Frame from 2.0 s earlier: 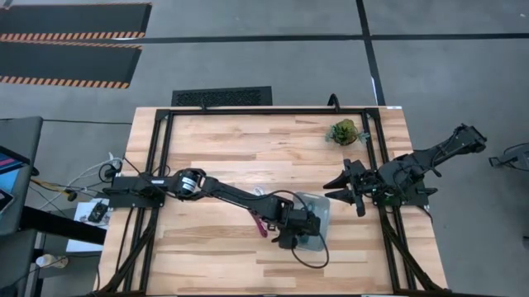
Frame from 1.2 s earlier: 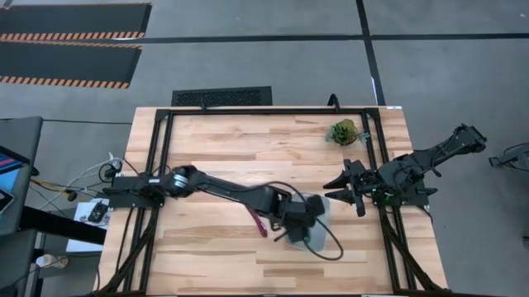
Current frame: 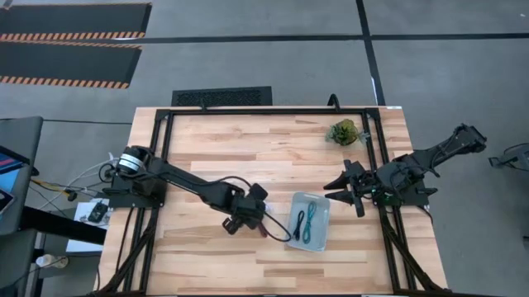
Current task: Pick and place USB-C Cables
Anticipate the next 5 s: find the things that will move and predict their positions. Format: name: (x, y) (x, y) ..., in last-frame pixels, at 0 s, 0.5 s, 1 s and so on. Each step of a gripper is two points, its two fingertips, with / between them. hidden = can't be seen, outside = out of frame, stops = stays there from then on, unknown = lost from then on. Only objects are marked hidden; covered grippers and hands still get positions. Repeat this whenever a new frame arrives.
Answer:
red coiled cable: (256, 219) (258, 219) (260, 219) (262, 219) (265, 215) (279, 201) (281, 196) (282, 192) (284, 191) (285, 186) (293, 190)
robot's left gripper: (258, 208)/(250, 217) (259, 210)/(251, 218) (256, 212)/(253, 215) (255, 213)/(255, 213) (257, 210)/(257, 210) (276, 200)/(276, 200) (278, 195)/(278, 195) (279, 191)/(279, 192) stops
robot's right gripper: (325, 196)/(324, 188) (325, 196)/(324, 188) (325, 196)/(324, 188) (325, 195)/(324, 188) (325, 195)/(323, 188) (310, 205)/(308, 194) (285, 205)/(283, 185) (273, 198)/(273, 190) (274, 193)/(274, 190) (276, 201)/(276, 185) (280, 192)/(280, 191)

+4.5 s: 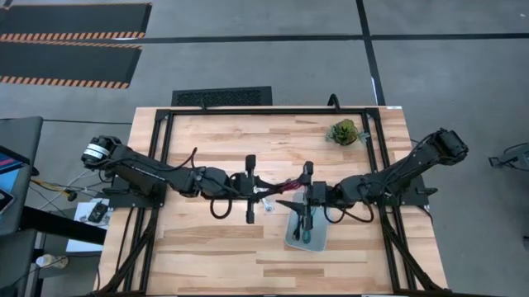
red coiled cable: (285, 186) (293, 190) (302, 194) (307, 197) (301, 198) (295, 200) (291, 202) (291, 202) (291, 202) (296, 199) (300, 192)
robot's left gripper: (282, 189)/(282, 190) (282, 190)/(282, 190) (278, 185)/(278, 199) (283, 185)/(282, 197) (294, 186)/(293, 198) (294, 186)/(293, 202) (294, 185)/(293, 201) (299, 190)/(298, 205) (299, 194)/(298, 202) (300, 198)/(300, 199) (302, 184)/(302, 185)
robot's right gripper: (276, 201)/(276, 185) (280, 192)/(280, 191) (291, 188)/(291, 188) (306, 199)/(306, 199) (300, 201)/(300, 201) (291, 204)/(291, 204) (289, 204)/(289, 204) (289, 205)/(289, 205) (289, 205)/(289, 204) (291, 211)/(291, 204) (324, 211)/(324, 200)

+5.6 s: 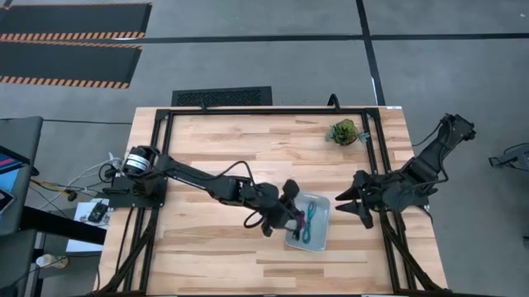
robot's left gripper: (302, 215)/(301, 216) (304, 228)/(303, 229) (311, 231)/(311, 231) (311, 227)/(310, 227) (301, 224)/(301, 224) (297, 226)/(297, 226) (302, 226)/(299, 226) (309, 225)/(300, 227) (295, 192)/(290, 201) (264, 190)/(258, 197) (268, 198)/(261, 204)

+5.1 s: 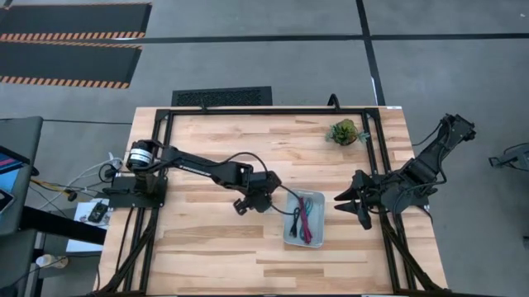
white coiled cable: (263, 199) hidden hidden hidden hidden hidden (249, 217) (244, 214) (240, 211) (239, 208) (265, 185)
robot's left gripper: (270, 198)/(263, 203) (269, 199)/(263, 205) (264, 203)/(263, 203) (270, 198)/(270, 199) (261, 197)/(261, 198) (257, 215)/(256, 218) (256, 208)/(251, 220) (229, 198)/(227, 211) (227, 198)/(226, 212) (228, 192)/(228, 206) (225, 189)/(226, 203)
robot's right gripper: (335, 207)/(335, 200) (334, 208)/(335, 200) (334, 208)/(335, 200) (335, 209)/(335, 202) (325, 214)/(327, 205) (300, 221)/(301, 212) (283, 222)/(284, 208) (256, 220)/(259, 205) (251, 222)/(255, 209) (255, 213)/(256, 212) (259, 187)/(259, 186)

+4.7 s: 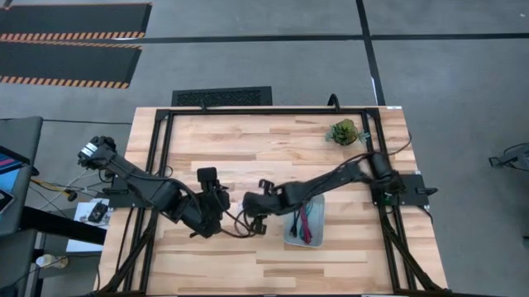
white coiled cable: (239, 207) (282, 170) (329, 182) (325, 194) (310, 200) (296, 204) (293, 203) stops
robot's left gripper: (228, 189)/(229, 203) (223, 189)/(226, 203) (225, 192)/(229, 206) (242, 205)/(245, 220) (270, 199)/(270, 213) (278, 187)/(275, 202) (285, 188)/(282, 202) (291, 192)/(288, 206) (294, 195)/(292, 206) (293, 198)/(293, 199) (293, 191)/(293, 192)
robot's right gripper: (254, 210)/(254, 210) (272, 173)/(273, 172) (332, 178)/(333, 176) (328, 193)/(328, 192) (303, 210)/(303, 208) (293, 201)/(293, 200) (286, 202)/(286, 201) (284, 201)/(284, 199) (284, 202)/(284, 200) (283, 203)/(283, 197) (298, 206)/(296, 193)

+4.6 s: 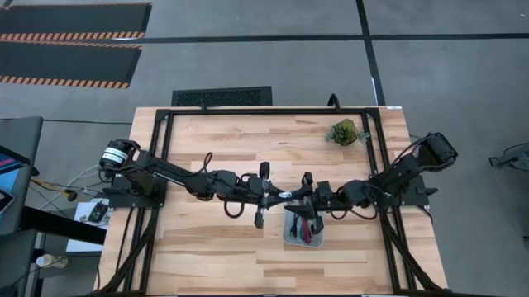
white coiled cable: (288, 198) (291, 201) (294, 205) (302, 215) hidden hidden hidden hidden hidden hidden hidden
robot's left gripper: (293, 197)/(293, 198) (293, 192)/(293, 192) (296, 191)/(296, 191) (305, 212)/(305, 212) (300, 225)/(300, 225) (295, 220)/(295, 220) (292, 221)/(291, 221) (293, 222)/(292, 222) (298, 217)/(290, 218) (304, 207)/(294, 214) (272, 175)/(266, 189)
robot's right gripper: (284, 204)/(282, 195) (305, 204)/(303, 191) (333, 194)/(330, 185) (329, 201)/(327, 192) (330, 207)/(328, 198) (328, 209)/(326, 201) (327, 210)/(325, 201) (327, 210)/(325, 201) (327, 211)/(325, 200) (331, 207)/(328, 197) (346, 186)/(343, 175)

